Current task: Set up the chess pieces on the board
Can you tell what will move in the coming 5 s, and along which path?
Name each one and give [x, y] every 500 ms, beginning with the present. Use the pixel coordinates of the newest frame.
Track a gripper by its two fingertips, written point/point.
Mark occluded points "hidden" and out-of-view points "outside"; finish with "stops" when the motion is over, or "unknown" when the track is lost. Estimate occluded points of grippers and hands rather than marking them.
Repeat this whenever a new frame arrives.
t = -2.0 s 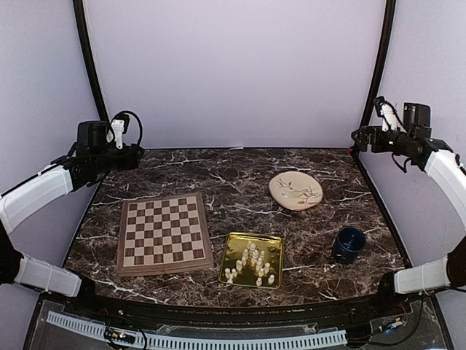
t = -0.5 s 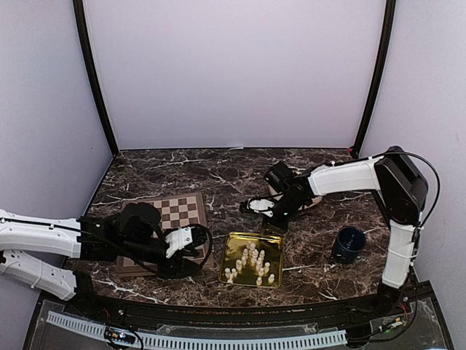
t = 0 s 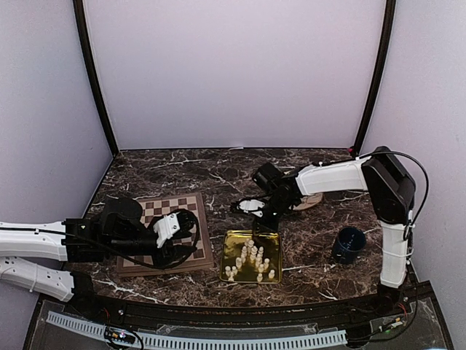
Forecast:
wooden chessboard: [164, 233] [164, 233] [164, 233] [164, 233] [164, 233] [166, 233] [159, 235] [154, 236] stops
gold square tray: [251, 257] [251, 235] [250, 216] stops
tall white chess piece: [253, 254] [253, 232] [253, 212] [253, 212] hidden hidden hidden hidden hidden [253, 212] [253, 212]
white chess piece: [250, 247] [251, 225] [253, 206] [253, 206] hidden hidden hidden hidden hidden [253, 206] [253, 206]
robot's left gripper: [191, 235]/[196, 249] [188, 230]/[194, 244] [151, 194]/[171, 203] [119, 201]/[138, 194] [114, 213]/[132, 204] [128, 219]/[142, 211] [139, 201]/[151, 195] [147, 197]/[159, 192] [121, 193]/[138, 186] [109, 227]/[130, 214] [115, 228]/[134, 216]
robot's right gripper: [255, 233]/[256, 229] [258, 205]/[260, 203] [261, 191]/[265, 187] [240, 184]/[244, 177] [224, 238]/[227, 229] [217, 258]/[217, 248] [195, 273]/[193, 264] [177, 281]/[175, 272] [197, 234]/[197, 218] [194, 233]/[201, 215] [195, 242]/[200, 223]

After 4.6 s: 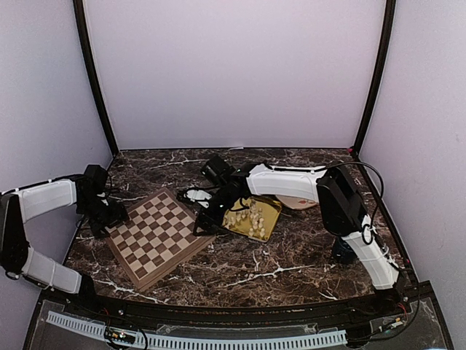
wooden chessboard: [154, 236] [152, 239] [147, 242] [145, 244] [150, 242] [156, 241] [162, 239] stops
gold square tray: [250, 216] [250, 216] [250, 216] [250, 216] [250, 216] [250, 216] [250, 216] [250, 216] [251, 216] [253, 223] [260, 231]
robot's left gripper: [110, 235]/[130, 222] [117, 224]/[136, 212] [109, 221]/[130, 211] [91, 239]/[113, 225] [104, 234]/[123, 220] [120, 226]/[139, 214] [118, 204]/[137, 195] [129, 173]/[142, 169] [132, 172]/[145, 169] [132, 174]/[145, 171] [120, 200]/[136, 193]
robot's right gripper: [195, 235]/[201, 216] [196, 244]/[200, 224] [192, 260]/[192, 238] [192, 261]/[192, 239] [196, 263]/[195, 242] [214, 273]/[211, 253] [229, 250]/[230, 236] [235, 231]/[237, 224] [237, 240]/[239, 233] [245, 245]/[245, 242] [258, 255]/[258, 254]

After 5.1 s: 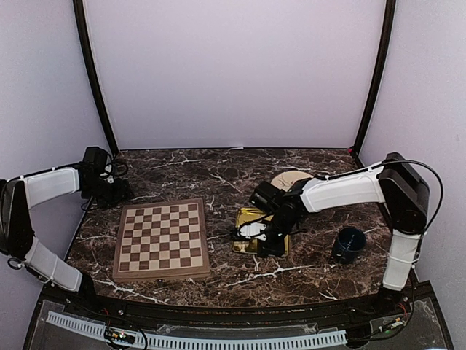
wooden chessboard: [162, 239] [162, 239] [165, 239] [173, 239] [180, 240] stops
gold square tray: [262, 232] [270, 240] stops
robot's left gripper: [118, 204]/[135, 196] [112, 222]/[133, 212] [123, 232]/[142, 223] [137, 231]/[155, 223] [132, 202]/[155, 195] [132, 149]/[155, 148] [118, 137]/[143, 136] [137, 142]/[150, 145] [135, 142]/[148, 146] [137, 149]/[150, 152] [139, 150]/[152, 154]
robot's right gripper: [259, 256]/[259, 255] [269, 266]/[269, 264] [258, 250]/[256, 239] [264, 240]/[265, 213] [278, 192]/[291, 165] [293, 204]/[303, 185] [292, 223]/[295, 212] [276, 221]/[278, 211] [270, 228]/[271, 220] [272, 233]/[273, 225] [270, 236]/[270, 233]

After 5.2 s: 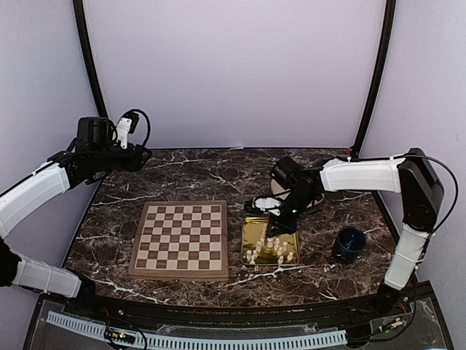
tall white chess piece: [272, 238] hidden [268, 245] [251, 246] [217, 249] [194, 253] [184, 258] stops
robot's left gripper: [139, 150]/[152, 154] [140, 150]/[152, 154] [140, 151]/[153, 155] [141, 151]/[154, 155] [141, 151]/[154, 155] [141, 152]/[154, 155] [141, 151]/[154, 155] [141, 151]/[154, 155] [141, 151]/[154, 155] [158, 175]/[168, 178] [175, 243]/[186, 251]
robot's right gripper: [268, 236]/[268, 234] [268, 245]/[269, 238] [269, 246]/[269, 242] [257, 238]/[257, 234] [211, 245]/[211, 241] [188, 256]/[188, 251] [183, 260]/[183, 256] [179, 261]/[179, 257] [180, 266]/[179, 254] [219, 215]/[220, 198] [288, 206]/[292, 194]

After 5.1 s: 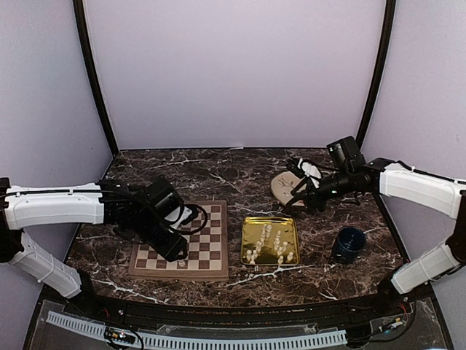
tall white chess piece: [181, 259] [181, 259] [175, 259] [169, 258] stops
robot's left gripper: [174, 247]/[185, 255] [175, 251]/[183, 257] [172, 252]/[176, 254] [166, 253]/[170, 255] [167, 255]/[172, 258] [166, 254]/[176, 260] [168, 213]/[182, 222] [177, 168]/[189, 175] [178, 165]/[190, 171] [169, 157]/[182, 163] [166, 153]/[179, 159]
robot's right gripper: [287, 206]/[292, 194] [285, 202]/[289, 190] [285, 204]/[288, 192] [283, 207]/[287, 195] [283, 207]/[287, 196] [283, 209]/[286, 197] [283, 210]/[286, 198] [286, 206]/[289, 192] [260, 212]/[261, 196] [241, 232]/[240, 219] [255, 239]/[255, 229]

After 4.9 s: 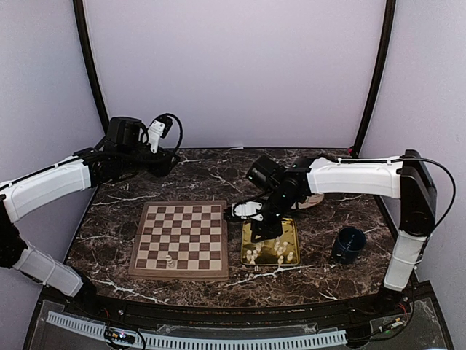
white chess piece: hidden [269, 231] [269, 231] [269, 231] [270, 229] [273, 223] [247, 208] [207, 230] [192, 246] [185, 255] [181, 260]
robot's right gripper: [253, 242]/[253, 231] [265, 226]/[268, 215] [267, 228]/[270, 218] [268, 231]/[269, 228] [272, 227]/[273, 224] [272, 223]/[273, 221] [257, 201]/[258, 197] [205, 229]/[205, 225] [184, 254]/[184, 250] [182, 260]/[182, 256] [183, 262]/[182, 258]

